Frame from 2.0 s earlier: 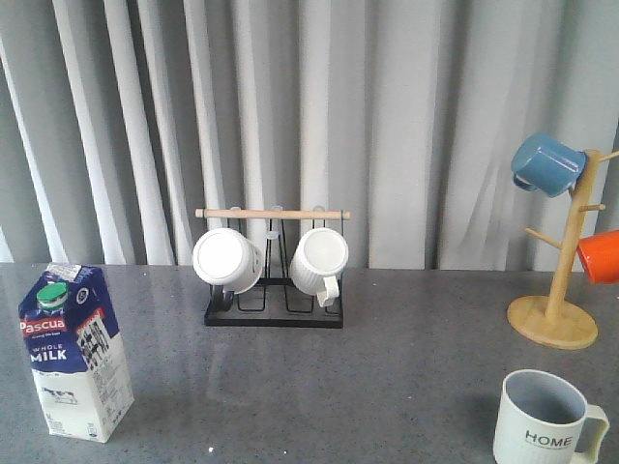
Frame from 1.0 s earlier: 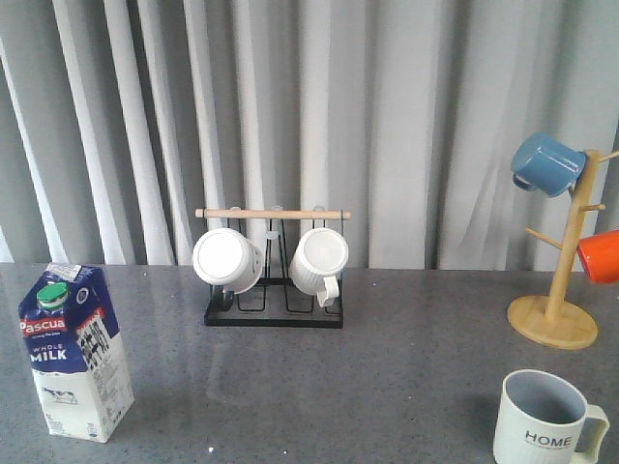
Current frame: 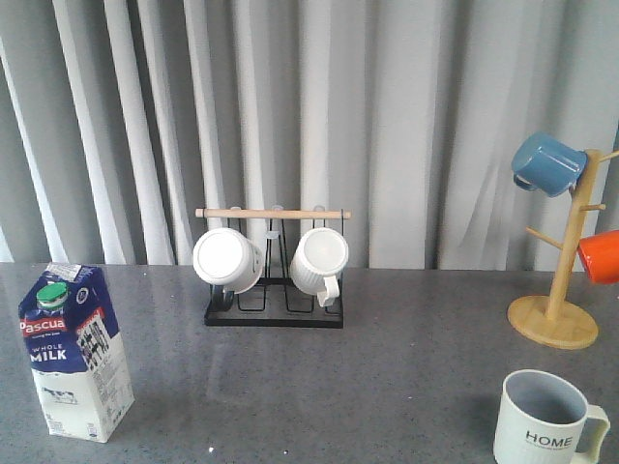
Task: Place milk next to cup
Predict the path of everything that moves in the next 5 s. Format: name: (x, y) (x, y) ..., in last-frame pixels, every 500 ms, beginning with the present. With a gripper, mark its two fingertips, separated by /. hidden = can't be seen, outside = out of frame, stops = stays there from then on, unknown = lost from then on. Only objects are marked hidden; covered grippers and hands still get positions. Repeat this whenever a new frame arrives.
white HOME mug: (546, 423) (546, 423) (546, 423) (546, 423) (546, 423) (546, 423) (546, 423) (546, 423) (542, 422) (537, 421) (508, 422)
robot's right gripper: outside outside outside outside outside outside outside outside (614, 462)/outside (602, 442)/outside (563, 405)/(565, 405)

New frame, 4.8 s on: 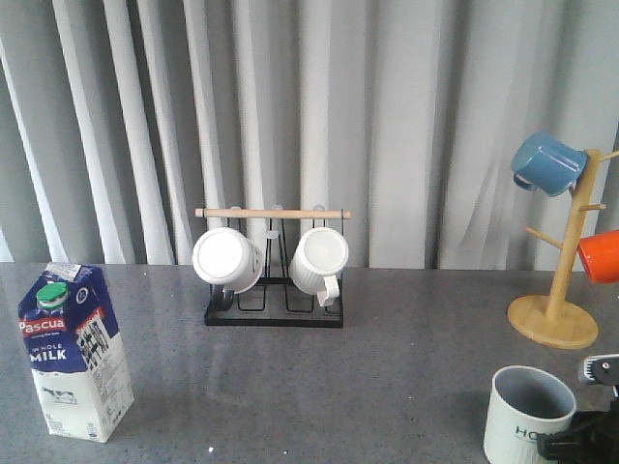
white HOME mug: (534, 420) (467, 423) (399, 426) (372, 428) stops
robot's right gripper: (572, 429)/(596, 429) (418, 350)/(420, 350) (404, 420)/(406, 419) (399, 439)/(432, 435) (443, 437)/(485, 433) outside outside outside outside stops

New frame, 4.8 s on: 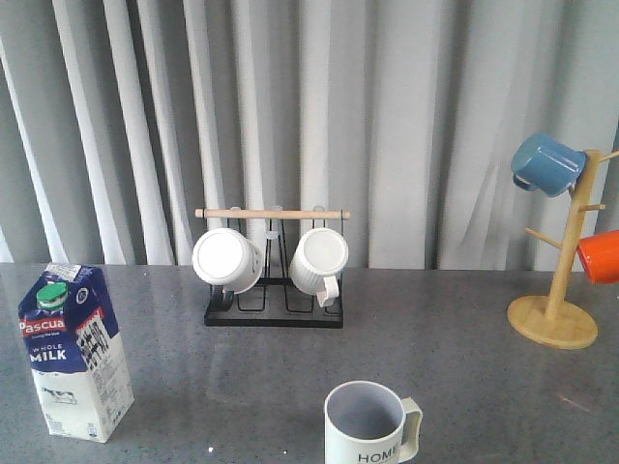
blue and white milk carton: (76, 353) (76, 353) (76, 353) (76, 353) (76, 353) (79, 353) (137, 348) (211, 342) (257, 354) (260, 378) (263, 380)
robot's left gripper: outside outside/(35, 212) (7, 256)/(56, 259) (21, 279)/(67, 283) (41, 315)/(83, 319) (53, 322)/(82, 325) (123, 264)/(149, 258) (214, 283)/(240, 282) (229, 321)/(256, 321) (234, 349)/(260, 351) (235, 360)/(276, 361)

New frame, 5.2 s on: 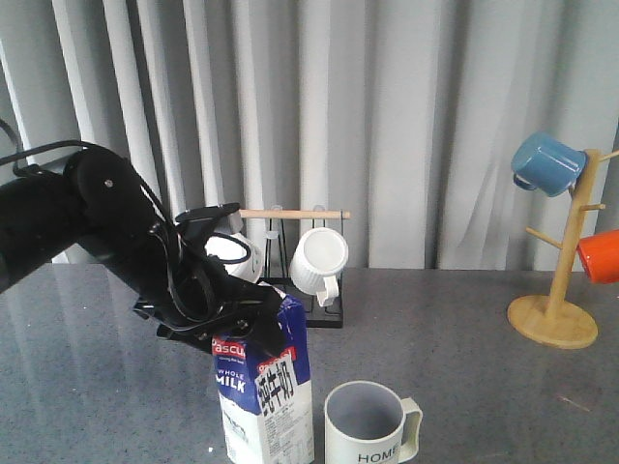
robot's left gripper: (231, 350)/(274, 350) (207, 276)/(238, 276) (44, 133)/(44, 133) outside outside outside outside stops

